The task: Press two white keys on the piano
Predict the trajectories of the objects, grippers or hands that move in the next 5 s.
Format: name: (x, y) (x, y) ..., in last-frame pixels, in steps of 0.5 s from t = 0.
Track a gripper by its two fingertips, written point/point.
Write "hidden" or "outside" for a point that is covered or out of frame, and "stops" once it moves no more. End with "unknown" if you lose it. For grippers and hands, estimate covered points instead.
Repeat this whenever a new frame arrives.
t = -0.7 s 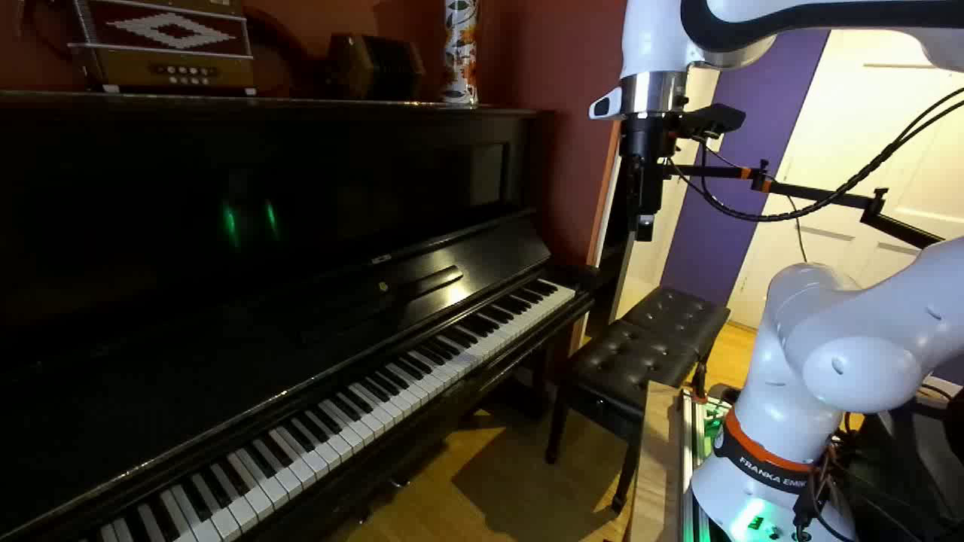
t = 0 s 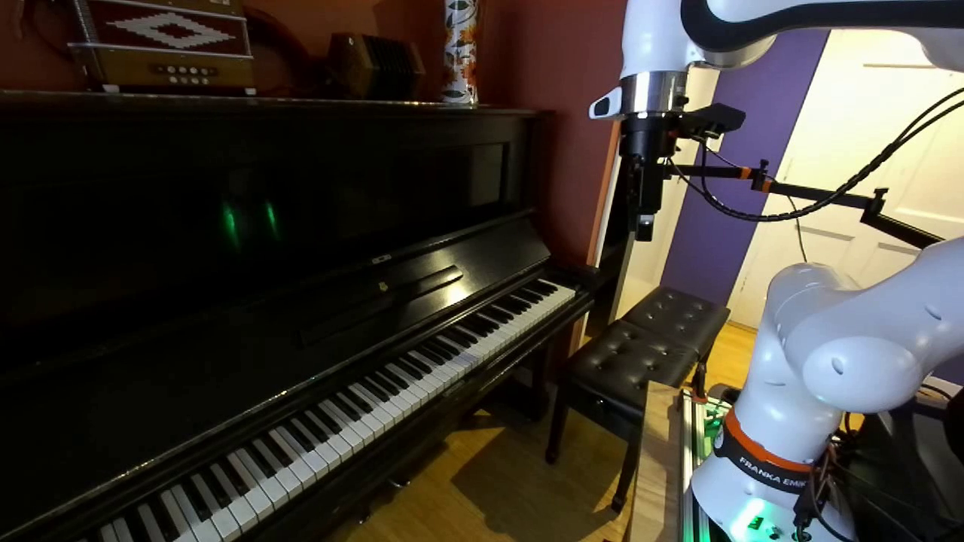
gripper: (634, 232)/(641, 241) (590, 234)/(589, 249) (537, 270)/(520, 288) (503, 302)/(475, 318) (484, 322)/(454, 336) (479, 320)/(450, 335) (463, 337)/(442, 348) (461, 349)/(443, 358) (461, 355)/(445, 363) stops

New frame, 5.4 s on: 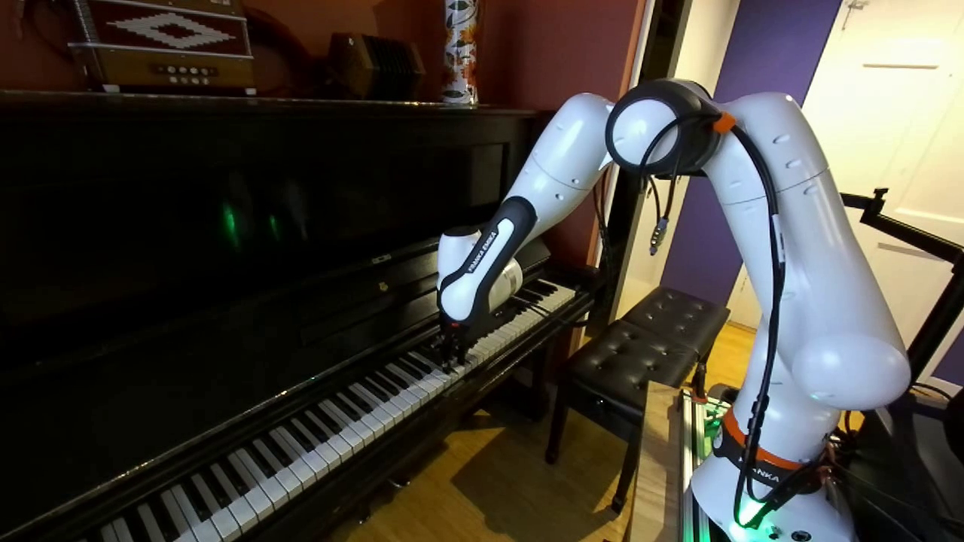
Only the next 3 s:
gripper: (461, 363)/(448, 371) (460, 362)/(447, 370) (459, 363)/(447, 371) (458, 354)/(446, 361) (459, 362)/(447, 369) (462, 360)/(450, 367) (476, 342)/(452, 354)

